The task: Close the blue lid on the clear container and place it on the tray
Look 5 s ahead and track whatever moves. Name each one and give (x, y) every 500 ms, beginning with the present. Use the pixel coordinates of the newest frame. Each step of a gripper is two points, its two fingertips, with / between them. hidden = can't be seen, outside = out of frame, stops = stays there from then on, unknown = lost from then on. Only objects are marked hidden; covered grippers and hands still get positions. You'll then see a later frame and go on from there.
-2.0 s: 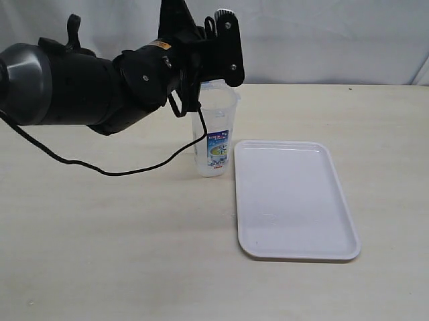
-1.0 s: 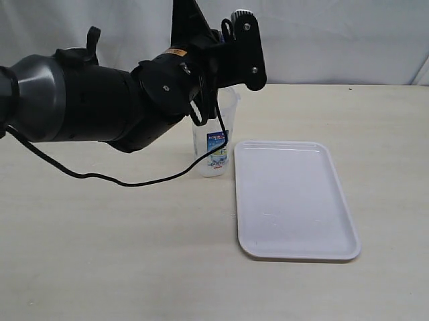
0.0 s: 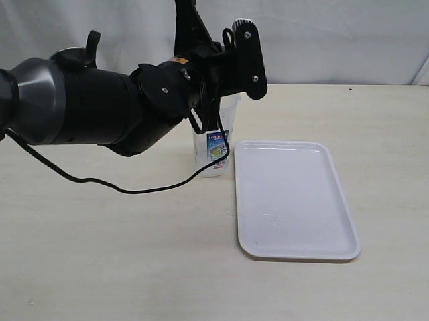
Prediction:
blue lid: hidden hidden (208, 62) (206, 59) hidden (204, 57) (211, 62) hidden hidden (214, 75) (214, 79)
robot's left gripper: (221, 55)/(221, 57) (213, 69)/(213, 71) (204, 44)/(204, 47) (212, 38)/(213, 40) (192, 41)/(192, 43) (197, 32)/(197, 33) (208, 35)/(209, 37) (220, 46)/(221, 48) (220, 58)/(220, 60) (224, 61)/(225, 63) (221, 68)/(221, 69)

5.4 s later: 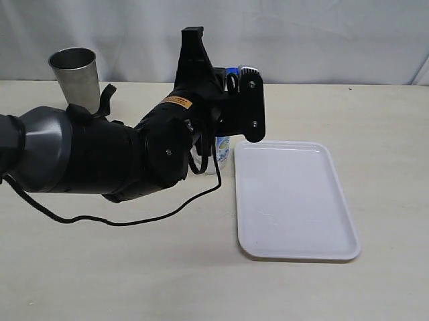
blue lid: (213, 82) (212, 85) (201, 89) (211, 90) (213, 91) (215, 92) (214, 93) (211, 94) (208, 95) (212, 96) (208, 95)
robot's left gripper: (221, 74)/(221, 76) (226, 80)/(226, 82) (211, 92)/(211, 94) (224, 94)/(224, 96) (229, 99)/(229, 101) (235, 113)/(235, 115) (227, 108)/(227, 110) (225, 114)/(225, 116) (218, 113)/(218, 115) (225, 116)/(225, 118) (225, 115)/(225, 117)

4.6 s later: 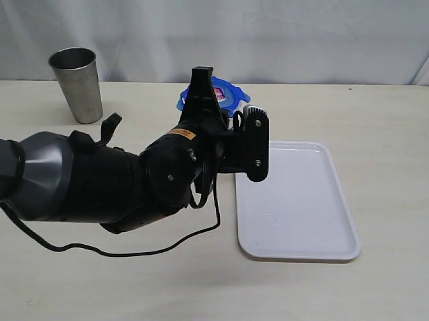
blue lid: (213, 96) (207, 95) (208, 95) (210, 96) (210, 95) (206, 95) (200, 94) (153, 137) (121, 170) (119, 174) (119, 175)
robot's left gripper: (225, 116)/(225, 118) (222, 112)/(223, 114) (221, 107)/(222, 109) (223, 110)/(223, 112) (217, 101)/(222, 125) (208, 88)/(218, 127) (214, 95)/(219, 118) (221, 108)/(221, 108) (183, 67)/(183, 67) (71, 88)/(71, 88) (61, 126)/(73, 127)

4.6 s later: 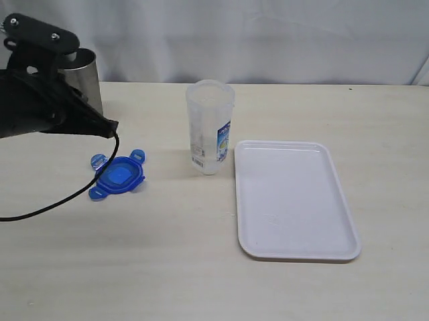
blue lid: (119, 175) (119, 175) (119, 175) (119, 175) (128, 171) (127, 161) (115, 116) (145, 80) (167, 51) (166, 51) (178, 53)
robot's left gripper: (82, 100)/(82, 100) (65, 140)/(81, 141) (80, 155)/(103, 157) (82, 152)/(104, 155) (99, 159)/(112, 161) (99, 159)/(100, 159) (96, 96)/(97, 96) (125, 57)/(127, 58) (152, 30)/(154, 32) (151, 36)/(153, 37) (166, 30)/(167, 31)

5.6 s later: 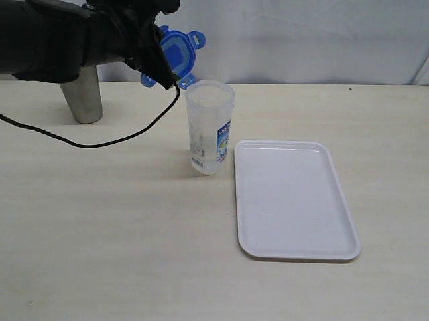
blue lid: (174, 58) (190, 63) (213, 54) (206, 54) hidden hidden hidden hidden (212, 91) (208, 92) (207, 92)
robot's left gripper: (160, 33)/(161, 35) (178, 41)/(179, 42) (211, 47)/(212, 48) (207, 52)/(208, 53) (217, 60)/(218, 62) (217, 59)/(218, 61) (217, 81)/(218, 82) (220, 87)/(221, 88) (227, 100)/(228, 101) (218, 111)/(219, 113) (217, 111)/(218, 113)

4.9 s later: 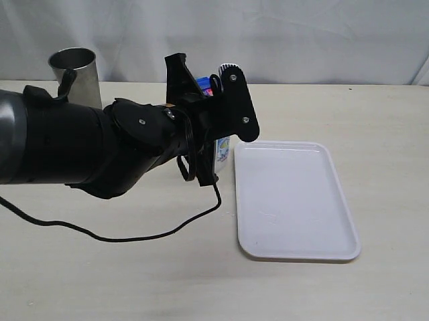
robot's left gripper: (217, 111)/(217, 113) (222, 109)/(222, 110) (221, 103)/(222, 105) (223, 108)/(223, 110) (219, 104)/(220, 106) (222, 107)/(222, 109) (218, 104)/(218, 106) (219, 106)/(219, 107) (218, 105)/(218, 106) (220, 105)/(220, 107) (222, 107)/(222, 109)

